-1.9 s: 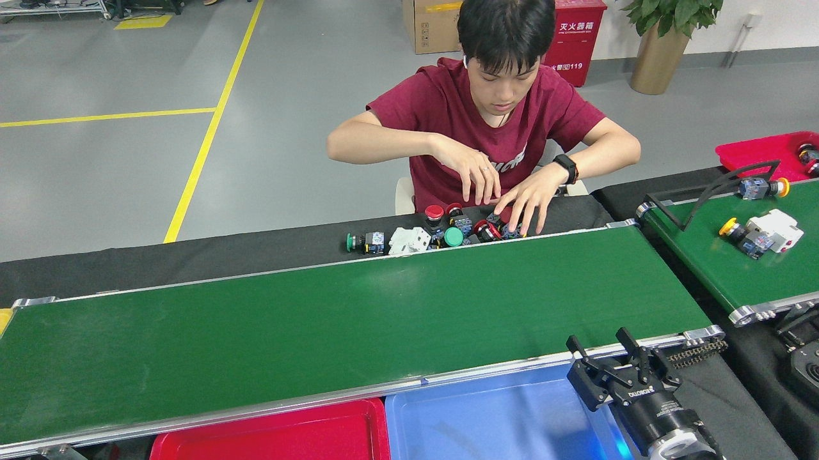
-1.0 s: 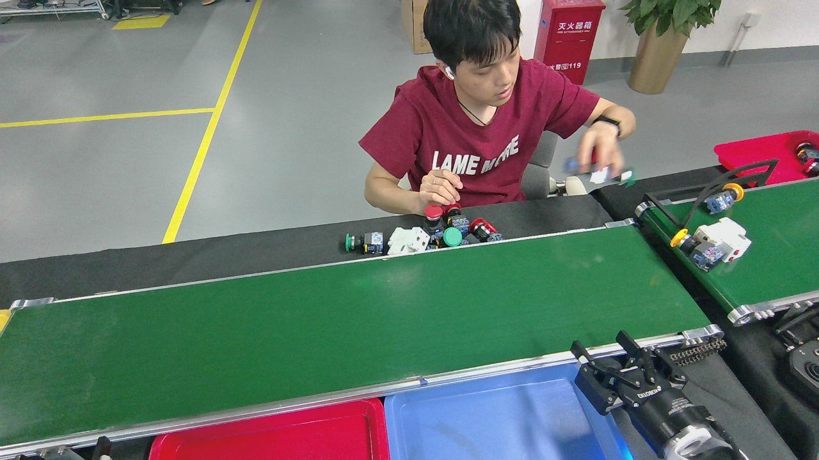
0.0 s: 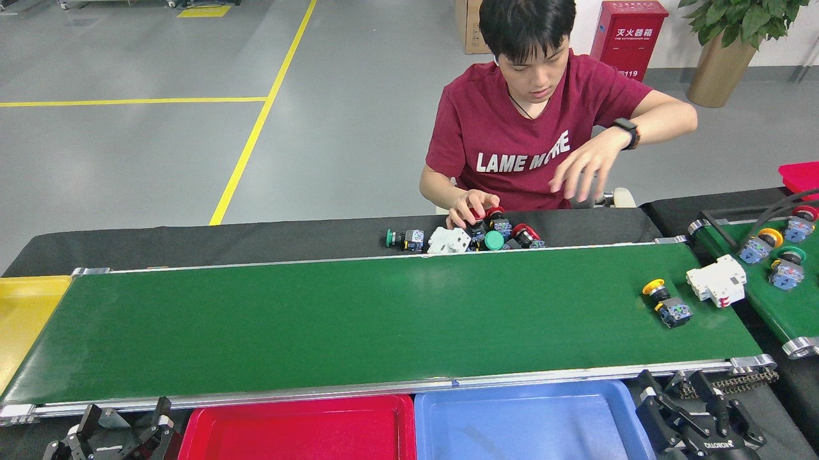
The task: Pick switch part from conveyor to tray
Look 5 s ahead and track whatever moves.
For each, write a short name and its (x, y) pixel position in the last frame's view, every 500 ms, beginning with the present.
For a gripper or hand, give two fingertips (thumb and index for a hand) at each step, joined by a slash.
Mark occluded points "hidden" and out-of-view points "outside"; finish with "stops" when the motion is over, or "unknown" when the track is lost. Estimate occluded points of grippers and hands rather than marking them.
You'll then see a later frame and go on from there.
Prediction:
yellow push-button switch: (667, 303) (645, 308) (625, 310) (598, 308) (570, 308) (481, 351) (389, 403) (348, 432) stops
white circuit breaker: (717, 281) (698, 291) (681, 295) (659, 297) (636, 299) (611, 300) (585, 300) (559, 300) (530, 300) (498, 301) (477, 302)
yellow push-button switch: (760, 245) (765, 259) (746, 274) (724, 296) (702, 304) (676, 304) (650, 305) (622, 305) (591, 304) (558, 304) (536, 305)
green push-button switch: (788, 267) (776, 279) (728, 283) (702, 287) (682, 291) (657, 292) (630, 293) (603, 293) (573, 293) (542, 293) (520, 295)
green push-button switch: hidden (809, 282) (789, 291) (740, 307) (712, 313) (687, 314) (660, 314) (632, 314) (601, 314) (568, 314) (546, 315)
red push-button switch: (801, 224) (783, 232) (778, 244) (772, 258) (748, 273) (697, 270) (650, 266) (625, 267) (597, 265) (567, 264) (547, 266)
red push-button switch: (529, 238) (532, 236) (639, 182) (780, 249) (802, 278) (752, 287) (696, 290) (655, 286) (626, 284) (595, 283) (575, 285)
red push-button switch: (499, 221) (503, 222) (644, 189) hidden hidden hidden (751, 291) (698, 308) (670, 307) (638, 306) (617, 307)
green push-button switch: (489, 240) (495, 241) (498, 243) (500, 243) (511, 243) (588, 211) (704, 213) (797, 276) (752, 295) (695, 301) (675, 304)
red push-button switch: (476, 224) (486, 220) (523, 219) (540, 225) (551, 229) (634, 199) (701, 172) hidden (778, 262) (739, 268) (717, 290)
white circuit breaker: (448, 243) (453, 243) (457, 243) (460, 243) (469, 243) (474, 245) (476, 247) (475, 247) (524, 222) (682, 205) (812, 251)
red push-button switch: hidden hidden hidden (526, 231) (539, 231) (566, 229) (586, 227) (584, 228) (602, 205) (644, 168) (714, 174)
human hand on the left: (476, 215)/(496, 204) (486, 220)/(499, 209) (513, 218)/(538, 212) (525, 222)/(556, 216) (493, 237)/(514, 239) (564, 221)/(581, 217) (649, 210)/(670, 201) (593, 219)/(629, 218) (506, 202)/(546, 205) (625, 172)/(651, 163) (577, 175)/(609, 174)
human hand on the right: (553, 190)/(568, 198) (510, 223)/(518, 239) (628, 179)/(646, 187) (769, 219)/(784, 216) (577, 221)/(588, 229) (607, 193)/(623, 201) (725, 172)/(743, 174) (714, 185)/(724, 191) (590, 186)/(599, 204) (634, 161)/(650, 169) (696, 175)/(715, 169)
robot's right gripper: (689, 376)/(642, 375) (698, 378)/(649, 375) (700, 375)/(651, 370) (642, 316)/(596, 312) (563, 303)/(563, 303) (490, 326)/(483, 331) (395, 390)/(374, 424) (418, 341)/(392, 372) (503, 287)/(471, 313) (636, 311)/(587, 319) (582, 344)/(532, 355)

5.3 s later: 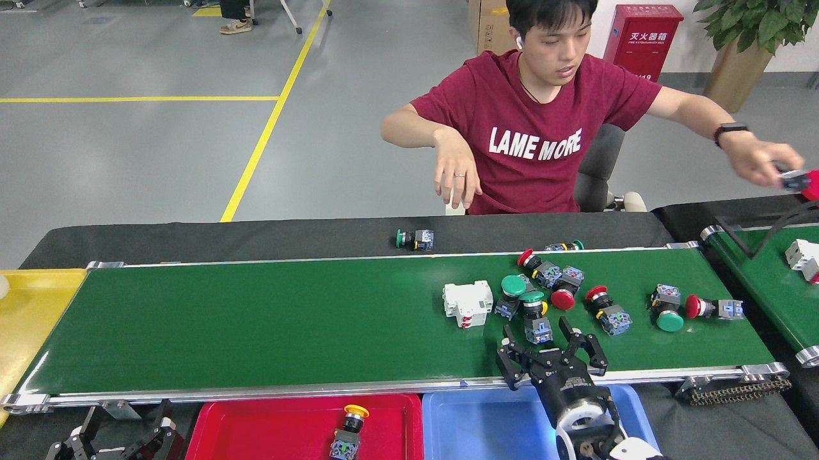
yellow push-button switch: (348, 433) (349, 432) (347, 431) (344, 432) (345, 431) (332, 434) (327, 436) (330, 435) (334, 434) stops
white circuit breaker: (467, 303) (444, 303) (415, 304) (386, 305) (366, 307) (329, 309) (298, 313) (282, 308) (279, 306) (266, 306) (258, 305)
yellow push-button switch: (526, 307) (496, 285) (479, 276) (449, 308) (313, 440) hidden hidden hidden hidden hidden hidden
green push-button switch: (509, 296) (481, 269) (447, 253) (420, 258) (401, 259) (366, 261) (338, 263) (317, 264) (298, 264) (276, 265) (255, 266)
green push-button switch: (536, 317) (502, 297) (493, 294) (488, 317) (367, 432) hidden hidden hidden hidden hidden hidden
red push-button switch: (539, 268) (519, 263) (493, 261) (466, 263) (447, 264) (412, 266) (383, 268) (363, 269) (344, 270) (322, 270) (300, 270)
red push-button switch: (566, 287) (549, 273) (521, 271) (493, 271) (474, 273) (439, 275) (411, 277) (390, 278) (370, 279) (348, 279) (327, 280)
red push-button switch: (608, 310) (585, 310) (556, 309) (524, 311) (505, 313) (468, 313) (438, 314) (415, 315) (393, 316) (368, 318) (344, 319)
green push-button switch: (667, 307) (644, 308) (615, 308) (585, 308) (565, 309) (528, 308) (498, 309) (475, 310) (449, 308) (421, 308) (398, 309)
red push-button switch: (714, 308) (693, 321) (664, 322) (633, 321) (613, 323) (575, 319) (545, 320) (522, 322) (493, 320) (474, 327) (415, 378)
white circuit breaker: (806, 259) (788, 265) (774, 271) (747, 282) (722, 296) (683, 293) (652, 292) (632, 294) (613, 298) (590, 300) (568, 302)
red push-button switch: (800, 181) (813, 229) (795, 239) (770, 247) (763, 259) (737, 261) (680, 268) (650, 276) (633, 280) (611, 282) (590, 283)
green push-button switch: (415, 239) (417, 240) (587, 163) (749, 204) (765, 207) (801, 191) (751, 239) (742, 247) (716, 260) (663, 267) (633, 269)
green push-button switch: (564, 248) (566, 248) (563, 245) (635, 193) hidden (813, 192) (781, 261) (742, 275) (717, 307) (697, 325) (675, 328)
human hand on the left: (439, 193)/(476, 198) (406, 228)/(452, 228) (575, 163)/(606, 153) (601, 160)/(633, 139) (565, 209)/(593, 202) (544, 211)/(566, 211) (524, 203)/(543, 197) outside outside outside outside
human hand on the right: (774, 183)/(801, 169) (766, 180)/(808, 166) (559, 238)/(575, 246) (633, 183)/(650, 193) (730, 210)/(751, 208) (784, 196)/(804, 183) (657, 190)/(674, 197) outside outside outside outside
robot's left gripper: (100, 408)/(165, 402) (104, 402)/(169, 397) (106, 401)/(170, 396) (106, 400)/(171, 395) (156, 356)/(216, 358) (261, 333)/(317, 341) (265, 323)/(318, 324) (273, 313)/(278, 313) (271, 308)/(272, 308) (258, 304)/(258, 304) (248, 312)/(248, 312)
robot's right gripper: (558, 319)/(508, 327) (529, 277)/(499, 280) (491, 289)/(484, 290) (468, 319)/(461, 326) (386, 375)/(372, 429) (531, 324)/(500, 347) (634, 334)/(582, 335) (561, 335)/(512, 342) (500, 300)/(463, 308) (459, 305)/(447, 311) (412, 368)/(389, 414)

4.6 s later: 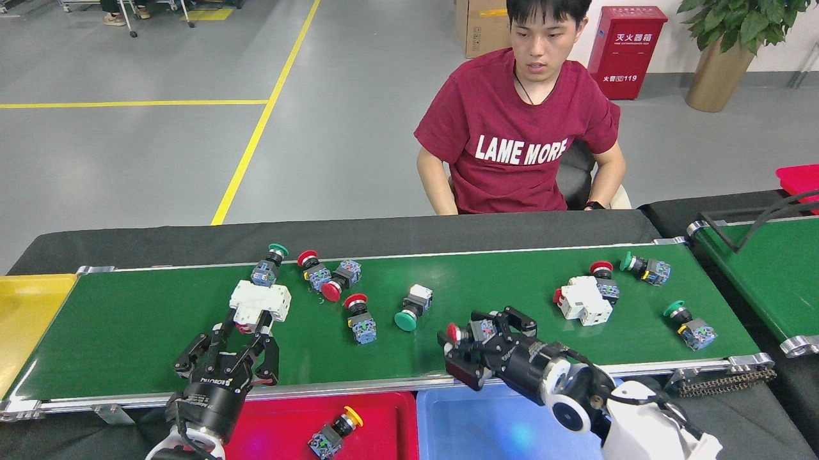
white circuit breaker: (260, 305) (260, 306) (359, 342) (434, 395) (465, 449) (464, 451) (465, 451) hidden hidden (463, 451) (463, 451)
green push-button switch: (269, 266) (249, 266) (218, 269) (190, 272) (166, 274) (147, 273) (123, 275) (99, 275) (72, 278) (37, 295) (22, 304)
red push-button switch: (315, 271) (293, 270) (263, 273) (235, 276) (211, 278) (192, 277) (167, 278) (143, 279) (117, 280) (91, 282) (64, 290)
red push-button switch: (340, 280) (320, 280) (289, 282) (261, 285) (237, 287) (217, 287) (192, 289) (167, 289) (141, 291) (115, 292) (89, 293)
red push-button switch: (360, 318) (337, 320) (305, 323) (275, 326) (248, 328) (226, 328) (200, 329) (169, 328) (161, 334) (213, 418) hidden
green push-button switch: (413, 308) (391, 309) (360, 312) (331, 314) (306, 316) (284, 317) (257, 317) (230, 318) (206, 320) (181, 325) (155, 329)
red push-button switch: (471, 332) (393, 397) (368, 420) (353, 433) stops
white circuit breaker: (582, 300) (562, 303) (531, 304) (503, 305) (478, 306) (458, 308) (430, 309) (403, 310) (376, 312) (349, 315) (323, 316)
red push-button switch: (604, 282) (584, 284) (555, 285) (528, 286) (505, 288) (485, 290) (458, 291) (432, 293) (406, 294) (380, 296) (355, 297)
green push-button switch: (646, 268) (627, 270) (599, 270) (573, 270) (550, 272) (531, 274) (507, 276) (481, 277) (455, 278) (431, 280) (408, 282)
green push-button switch: (690, 326) (668, 328) (638, 328) (609, 329) (585, 331) (562, 333) (535, 336) (418, 396) (317, 448) hidden hidden
robot's left gripper: (252, 312)/(252, 312) (249, 311)/(249, 311) (296, 328)/(297, 328) (477, 422)/(500, 447) (380, 398)/(433, 430) (190, 384)/(249, 389) (170, 355)/(228, 353) (158, 338)/(175, 336) (155, 329)/(158, 329) (194, 433)/outside (121, 397)/(183, 404)
robot's right gripper: (455, 326)/(442, 337) (390, 370)/(366, 417) (523, 322)/(493, 350) (738, 326)/(683, 323) (726, 336)/(669, 332) (610, 336)/(566, 349) (538, 343)/(525, 350) (475, 353)/(466, 362) (382, 389)/(363, 445) (576, 328)/(545, 351) (718, 333)/(663, 332)

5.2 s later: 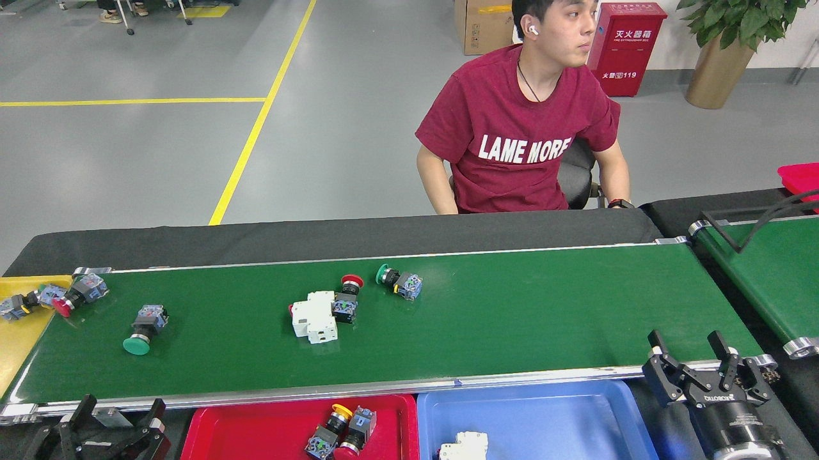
red push-button switch: (54, 294) (20, 326) (6, 335) (7, 335) (8, 333) stops
red push-button switch: (81, 294) (42, 307) (29, 315) (30, 315) (32, 314) (37, 311) stops
green push-button switch: (146, 330) (107, 336) (79, 339) (106, 351) (254, 454) (277, 437) stops
white circuit breaker: (314, 317) (278, 321) (247, 324) (221, 326) (197, 328) (176, 328) (147, 330) (116, 333) (93, 332) (79, 315) (116, 301)
red push-button switch: (347, 298) (312, 301) (282, 304) (257, 306) (235, 308) (214, 309) (186, 311) (157, 313) (135, 313) (126, 303) (149, 298)
green push-button switch: (399, 282) (365, 284) (336, 286) (313, 288) (292, 290) (271, 291) (245, 293) (217, 295) (194, 297) (175, 297) (180, 291)
human hand on the left: outside outside outside (578, 102)/(599, 106) (578, 107)/(597, 110) (568, 128)/(584, 133) outside outside outside outside outside
robot's left gripper: (95, 398)/(159, 402) (51, 361)/(113, 359) (62, 333)/(106, 327) (106, 324)/(110, 324) (234, 448)/outside (135, 422)/(194, 427) (82, 410)/(148, 403) (54, 371)/(118, 362) (63, 349)/(121, 338) (66, 324)/(71, 323) (110, 312)/(112, 312)
robot's right gripper: (706, 335)/(651, 335) (675, 354)/(621, 358) (661, 356)/(608, 360) (660, 359)/(607, 363) (660, 367)/(607, 371) (665, 375)/(611, 379) (664, 373)/(611, 377) (667, 372)/(613, 376) stops

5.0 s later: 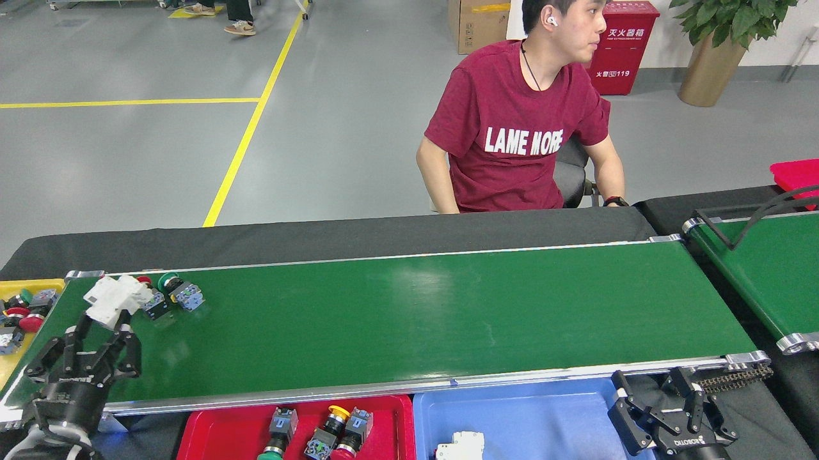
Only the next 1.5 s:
white circuit breaker: (116, 300) (397, 398) (502, 445) (523, 446)
red push-button switch: (150, 298) (124, 299) (98, 300) (72, 301)
green push-button switch: (180, 291) (157, 294) (131, 295) (106, 296)
robot's left gripper: (113, 312)/(115, 312) (395, 409)/(398, 412) (440, 427)/outside (223, 379)/(284, 387)

